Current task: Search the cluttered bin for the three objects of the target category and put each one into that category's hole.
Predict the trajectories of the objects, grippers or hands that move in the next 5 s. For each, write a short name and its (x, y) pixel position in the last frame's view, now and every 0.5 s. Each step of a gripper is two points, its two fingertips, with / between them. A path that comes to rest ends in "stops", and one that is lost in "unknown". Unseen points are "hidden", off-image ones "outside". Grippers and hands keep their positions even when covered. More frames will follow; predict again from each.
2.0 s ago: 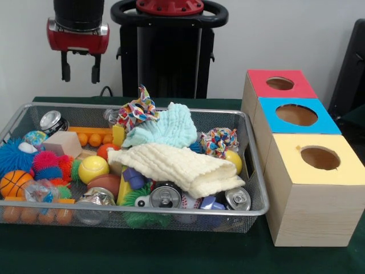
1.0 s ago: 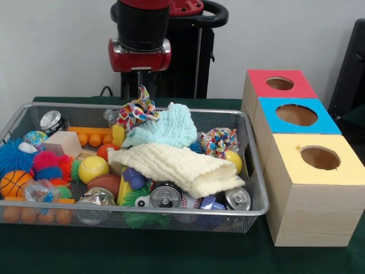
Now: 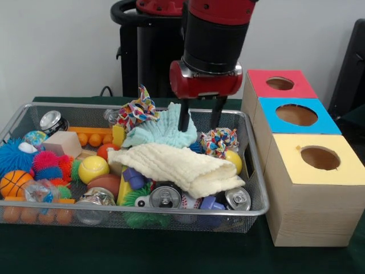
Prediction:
cream towel: (180, 168) (180, 168) (180, 168) (180, 169) (180, 174) (180, 172) (167, 137) (154, 92) (122, 76) (99, 80) (83, 97)
gripper: (198, 120)/(176, 122) (210, 146)/(188, 149) (205, 160)/(183, 163) (198, 169)/(176, 172) (184, 188)/(184, 188) (183, 189)/(183, 189) (181, 147)/(181, 147) (166, 62)/(166, 62) (130, 39)/(130, 39) (91, 40)/(91, 40) (77, 52)/(77, 52)

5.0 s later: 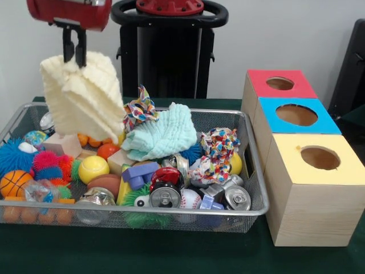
cream towel: (83, 97) (74, 148) (77, 166) (81, 170) stops
crumpled multicolored wrapper: (137, 111) (137, 111) (137, 111) (137, 111) (137, 111) (137, 111) (137, 111) (137, 113) (135, 118) (136, 116) (140, 114)
gripper: (65, 72)/(65, 72) (54, 134)/(54, 134) (54, 160)/(54, 160) (63, 166)/(54, 166) (83, 164)/(57, 163) (117, 143)/(92, 144) (145, 122)/(122, 123) (146, 129)/(124, 130) (150, 139)/(131, 139) (158, 137)/(141, 137) (153, 135)/(153, 135)

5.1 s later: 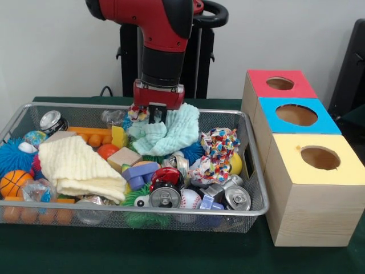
cream towel: (81, 170) (81, 170) (79, 170) (73, 168) stops
mint towel: (167, 130) (173, 132) (173, 140) (171, 151) (172, 154) (183, 152) (189, 151) (185, 149) (169, 143) (131, 128) (108, 123)
green spiky ball: (148, 148) (152, 149) (153, 153) hidden (153, 163) (162, 164) (167, 165) (164, 165) (152, 160) (112, 139) (89, 135)
crumpled multicolored wrapper: (141, 114) (145, 116) (139, 125) (136, 129) (135, 131) (135, 131) (136, 131) (136, 131) (135, 133) stops
crumpled multicolored wrapper: (210, 170) (210, 170) (211, 169) (214, 166) (220, 162) (230, 157) (235, 157) stops
purple toy brick: (140, 175) (140, 175) (138, 175) (131, 177) (129, 177) (130, 177) (131, 176) (132, 176) (131, 176) (127, 174) (127, 174)
crushed red and black can: (166, 189) (166, 189) (167, 189) (170, 190) (171, 192) (173, 195) stops
gripper: (154, 134)/(153, 134) (163, 137)/(162, 137) (159, 168)/(158, 168) (160, 181)/(159, 181) (161, 180)/(160, 180) (172, 164)/(171, 164) (178, 157)/(177, 157) (173, 155)/(172, 155) (155, 144)/(155, 144) (114, 117)/(113, 117) (92, 113)/(91, 113)

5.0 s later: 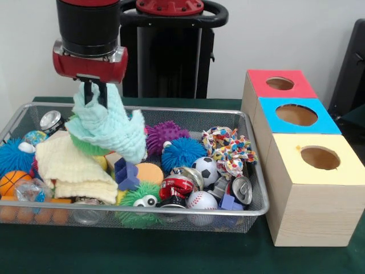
mint towel: (108, 123) (111, 128) (114, 156) (118, 173) (117, 178) (116, 177) (116, 171) stops
green spiky ball: (89, 135) (94, 141) (95, 167) (94, 176) (95, 178) hidden (95, 174) stops
gripper: (92, 113)/(91, 113) (95, 118)/(95, 118) (96, 146)/(96, 146) (103, 175)/(102, 175) (112, 182)/(89, 184) (111, 180)/(86, 181) (118, 140)/(92, 140) (133, 97)/(107, 96) (140, 107)/(115, 107) (155, 125)/(133, 126) (168, 127)/(148, 128)

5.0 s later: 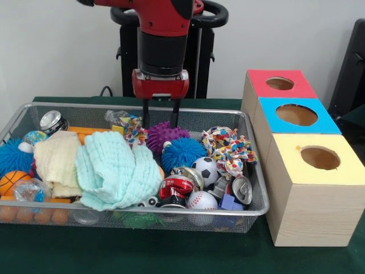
crumpled multicolored wrapper: (132, 132) (132, 132) (132, 132) (162, 142) (149, 142) stops
purple spiky ball: (166, 138) (166, 138) (166, 138) (177, 129) (166, 134) stops
gripper: (168, 127)/(148, 128) (170, 134)/(151, 135) (177, 140)/(159, 141) (206, 134)/(188, 135) (216, 131)/(198, 130) (215, 132)/(197, 132) (215, 134)/(197, 134) (213, 138)/(195, 137) (215, 149)/(196, 148) (214, 149)/(195, 148) (205, 155)/(205, 155)

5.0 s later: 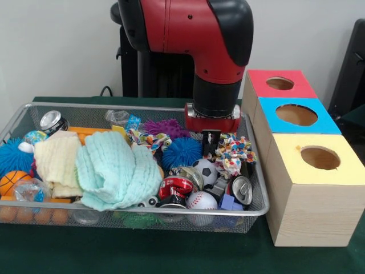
crumpled multicolored wrapper: (220, 149) (218, 145) (214, 118) (206, 80) (181, 78) (163, 87) (156, 94) (152, 112) (153, 140) (180, 150) (180, 150)
gripper: (205, 155)/(205, 155) (209, 147)/(209, 147) (214, 85)/(214, 85) (206, 46)/(206, 46) (177, 43)/(177, 43) (161, 45)/(161, 45) (157, 56)/(157, 56) (149, 70)/(149, 70) (151, 81)/(125, 79) (153, 83)/(127, 81) (160, 74)/(134, 71)

